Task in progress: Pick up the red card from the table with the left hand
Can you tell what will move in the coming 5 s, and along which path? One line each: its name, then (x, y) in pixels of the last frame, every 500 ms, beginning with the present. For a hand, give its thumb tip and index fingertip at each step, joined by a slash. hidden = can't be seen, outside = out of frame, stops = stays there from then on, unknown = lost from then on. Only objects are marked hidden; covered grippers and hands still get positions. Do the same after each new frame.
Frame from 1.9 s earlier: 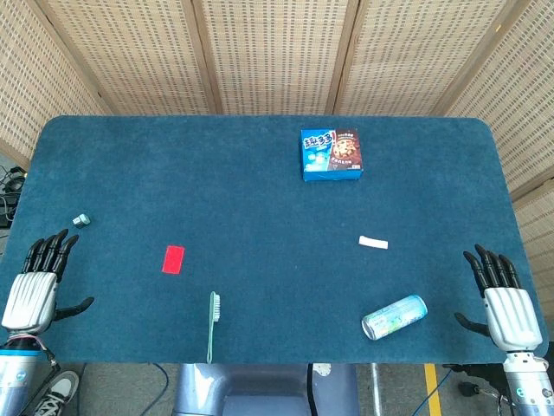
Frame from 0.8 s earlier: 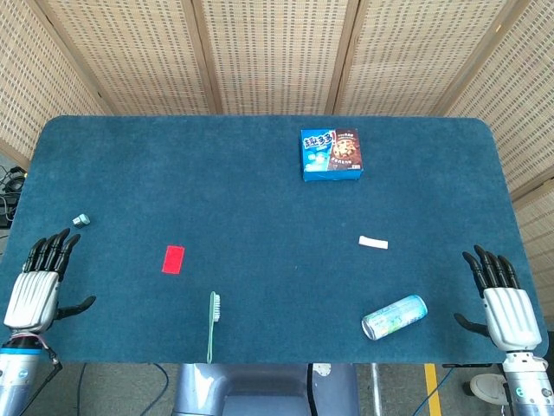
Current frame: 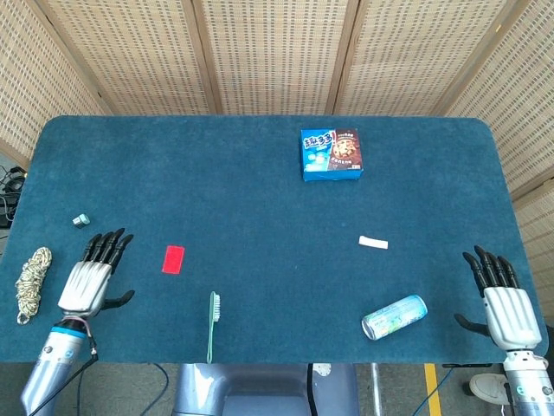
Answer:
left hand: (133, 291)/(132, 235) (158, 278)/(165, 229) (165, 277)/(173, 230) (169, 278)/(179, 232) (171, 276)/(181, 231) (174, 273)/(184, 232) (173, 264)/(183, 229) (169, 264)/(179, 231) (167, 270)/(175, 240) (167, 274)/(174, 241) (170, 275)/(177, 245)

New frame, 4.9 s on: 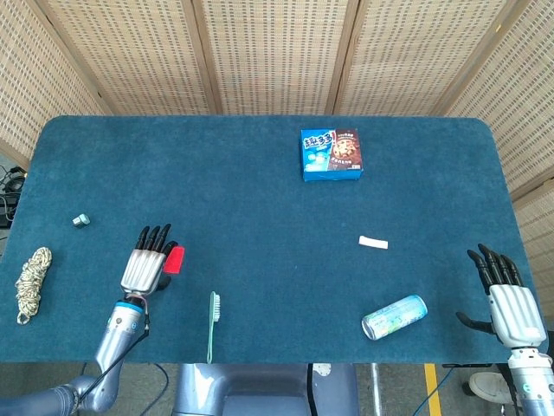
red card: (173, 259) (174, 258) (175, 257) (175, 257) (175, 255) (175, 255) (175, 255) (175, 254) (175, 252) (176, 248) (180, 239)
left hand: (170, 276)/(177, 244) (170, 271)/(177, 245) (170, 268)/(177, 247) (174, 267)/(177, 257) (173, 265)/(175, 260) (173, 264)/(174, 260) (172, 264)/(173, 259) (173, 261)/(174, 256) (174, 254)/(175, 249) (175, 246)/(176, 241) (180, 235)/(181, 230)

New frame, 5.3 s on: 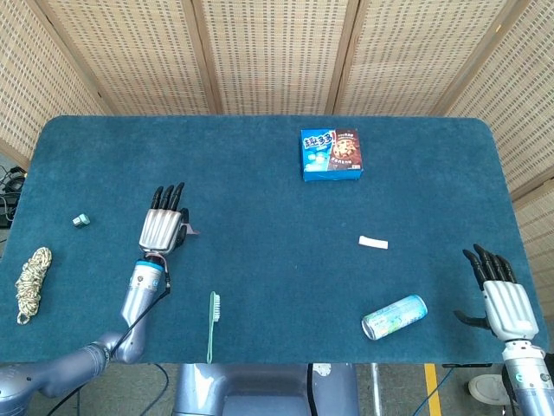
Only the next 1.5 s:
red card: (187, 230) (203, 239) (220, 261) (229, 271)
left hand: (184, 226)/(185, 222) (198, 234)/(201, 221) (211, 254)/(201, 202) (219, 261)/(206, 201)

